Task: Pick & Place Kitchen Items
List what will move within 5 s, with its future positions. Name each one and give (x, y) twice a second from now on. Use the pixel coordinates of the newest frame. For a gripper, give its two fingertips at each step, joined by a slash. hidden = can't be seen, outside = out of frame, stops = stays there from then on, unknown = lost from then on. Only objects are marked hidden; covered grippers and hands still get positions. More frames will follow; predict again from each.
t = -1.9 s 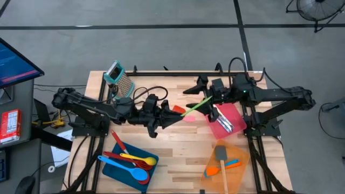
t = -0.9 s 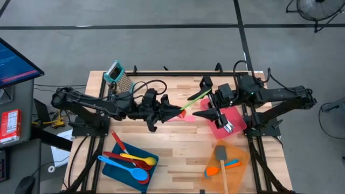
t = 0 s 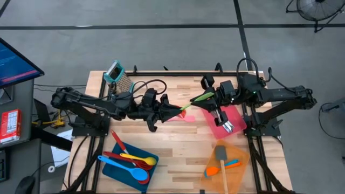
green silicone spatula: (197, 101) (211, 129) (224, 158) (227, 166) stops
robot's left gripper: (183, 108)/(182, 109) (184, 112)/(182, 121) (181, 109)/(180, 117) (181, 106)/(180, 114) (181, 107)/(180, 114) (181, 107)/(180, 114) (180, 108)/(180, 116) (176, 105)/(178, 114) (176, 111)/(178, 120) (173, 113)/(174, 121) (172, 117)/(173, 120)
robot's right gripper: (191, 101)/(191, 101) (197, 101)/(197, 101) (220, 140)/(221, 140) (223, 162)/(223, 162) (226, 160)/(226, 160) (229, 162)/(230, 162) (232, 159)/(233, 159) (225, 159)/(227, 157) (227, 138)/(226, 136) (225, 136)/(225, 134) (225, 135)/(224, 133)

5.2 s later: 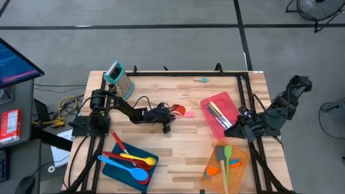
pink silicone spatula: (177, 116) (176, 117) (177, 119) (178, 121) (178, 121) (178, 120) (178, 119) (177, 115) (173, 101) (144, 81) (145, 84)
robot's left gripper: (172, 118)/(172, 119) (174, 116)/(174, 116) (175, 106)/(175, 106) (174, 113)/(175, 116) (166, 115)/(167, 123) (166, 117)/(167, 125) (166, 120)/(167, 121) (167, 120)/(167, 121) (164, 107)/(164, 108) (134, 97)/(134, 97) (137, 100)/(136, 100)
robot's right gripper: (225, 135)/(224, 133) (225, 135)/(225, 133) (223, 134)/(223, 131) (219, 136)/(221, 132) (218, 139)/(220, 133) (216, 134)/(219, 129) (216, 135)/(219, 130) (216, 135)/(219, 129) (216, 133)/(218, 128) (209, 128)/(210, 121) (194, 110)/(194, 102)

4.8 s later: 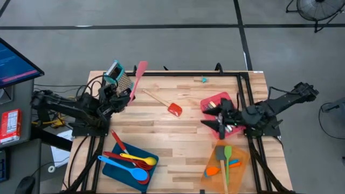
pink silicone spatula: (137, 82) (156, 88) (164, 92) (165, 92) (178, 109) (198, 137) (218, 166) (222, 170) (223, 168) stops
robot's left gripper: (132, 97)/(131, 97) (148, 103)/(147, 103) (155, 106)/(155, 106) (156, 105)/(155, 106) (157, 100)/(156, 101) (163, 103)/(160, 108) (164, 104)/(161, 109) (164, 104)/(161, 109) (164, 104)/(161, 109) (169, 108)/(168, 114) (169, 101)/(170, 108)
robot's right gripper: (202, 121)/(203, 113) (181, 104)/(181, 96) (167, 98)/(166, 88) (159, 98)/(157, 89) (161, 89)/(161, 89) (209, 109)/(209, 109) (227, 151)/(227, 151) (227, 165)/(226, 165) (227, 167)/(226, 165) (227, 169)/(226, 163) (228, 160)/(227, 149)

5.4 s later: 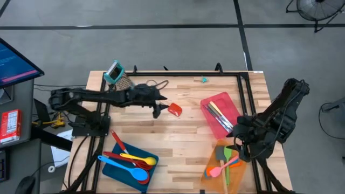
red spatula with wooden handle: (163, 102) (163, 102) (163, 102) (167, 106) (172, 110) (177, 114) (177, 114) (177, 114) (177, 115) (175, 119) (173, 123)
robot's left gripper: (167, 99)/(169, 106) (168, 98)/(170, 105) (164, 92)/(165, 96) (163, 100)/(163, 100) (168, 120)/(168, 120) (176, 113)/(177, 115) (171, 107)/(171, 115) (172, 108)/(173, 116) (171, 113)/(170, 118) (171, 115)/(171, 115) (169, 116)/(169, 116)
robot's right gripper: (226, 147)/(226, 137) (226, 147)/(227, 137) (225, 147)/(226, 138) (223, 148)/(224, 138) (222, 147)/(223, 137) (221, 146)/(222, 137) (221, 147)/(222, 137) (221, 146)/(223, 137) (221, 146)/(223, 137) (220, 146)/(222, 136) (219, 143)/(221, 133)

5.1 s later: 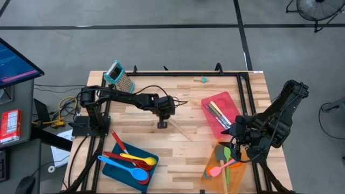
robot's left gripper: (169, 117)/(169, 117) (171, 116)/(169, 122) (169, 121)/(166, 126) (166, 124)/(166, 125) (167, 121)/(167, 122) (167, 112)/(167, 113) (165, 104)/(165, 105) (170, 113)/(172, 120) (172, 116)/(173, 124) (168, 120)/(169, 127) (165, 126)/(165, 128)
robot's right gripper: (219, 143)/(221, 133) (219, 143)/(221, 133) (219, 143)/(221, 134) (219, 143)/(221, 134) (219, 143)/(221, 133) (218, 141)/(220, 132) (216, 136)/(219, 127) stops

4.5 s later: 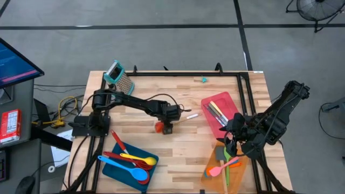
red spatula with wooden handle: (177, 122) (176, 123) (174, 121) (168, 112) (160, 99) (145, 81) (151, 83) (167, 92) (179, 99) (184, 103) (191, 103)
robot's left gripper: (168, 120)/(169, 127) (165, 126)/(165, 128) (164, 123)/(164, 124) (166, 118)/(166, 119) (158, 108)/(158, 109) (143, 97)/(142, 98) (146, 97)/(145, 99) (165, 111)/(163, 112) (176, 115)/(175, 116) (178, 115)/(177, 117) (181, 115)/(180, 117)
robot's right gripper: (216, 139)/(219, 130) (216, 138)/(219, 130) (216, 137)/(219, 129) (216, 138)/(219, 129) (216, 137)/(219, 129) (210, 132)/(213, 123) (190, 106)/(191, 95) (186, 96)/(183, 83) (185, 102)/(179, 88) (189, 104)/(183, 94) (189, 102)/(189, 102)

